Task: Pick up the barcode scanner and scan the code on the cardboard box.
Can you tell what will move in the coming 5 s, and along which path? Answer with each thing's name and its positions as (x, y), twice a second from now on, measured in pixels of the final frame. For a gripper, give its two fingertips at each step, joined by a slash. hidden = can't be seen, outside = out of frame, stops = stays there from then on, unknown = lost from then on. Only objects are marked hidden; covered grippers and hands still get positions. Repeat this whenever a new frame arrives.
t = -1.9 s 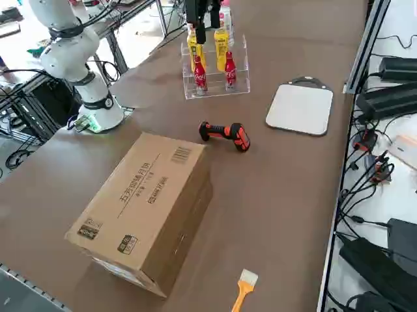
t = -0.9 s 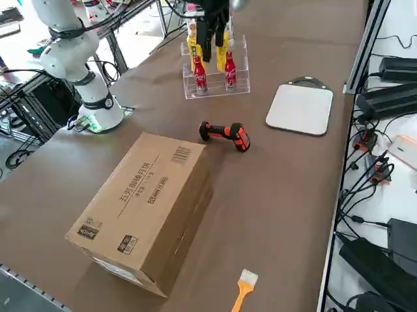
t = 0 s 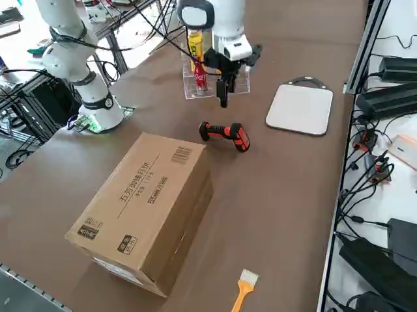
red and black barcode scanner: (226, 135) (226, 135) (226, 135) (226, 135) (226, 135) (226, 135) (226, 133) (227, 129) (228, 125) (212, 121) (179, 117)
gripper: (224, 107)/(232, 93) (225, 116)/(232, 102) (224, 127)/(231, 113) (223, 136)/(230, 122) (225, 141)/(232, 126) (225, 142)/(231, 129) (225, 143)/(231, 130) (226, 142)/(230, 133) (227, 140)/(230, 133) (225, 115)/(228, 108) (190, 97)/(196, 90)

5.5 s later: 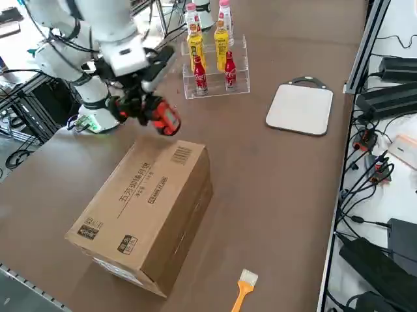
red and black barcode scanner: (147, 113) (146, 122) (146, 130) (146, 135) (147, 135) (157, 124) (167, 114) (185, 109) (206, 114) (214, 128) (217, 133)
gripper: (146, 123)/(152, 114) (138, 137)/(145, 126) (145, 144)/(152, 133) (147, 145)/(154, 134) (148, 144)/(154, 134) (150, 146)/(156, 136) (160, 132)/(165, 122) (184, 110)/(189, 102) (208, 121)/(212, 114) (217, 136)/(220, 129) (216, 143)/(219, 136)

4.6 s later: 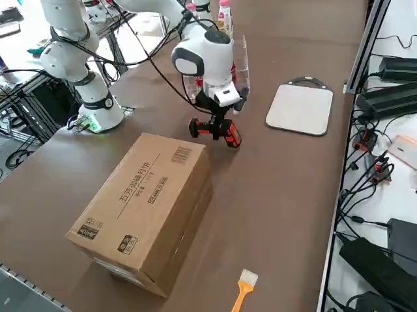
gripper: (217, 139)/(220, 132) (216, 143)/(219, 136) (219, 142)/(225, 127) (208, 103)/(218, 87) (177, 48)/(192, 32) (176, 37)/(191, 22) (178, 40)/(193, 24) (179, 41)/(194, 25) (184, 44)/(199, 28) (185, 53)/(201, 36) (180, 49)/(196, 33)

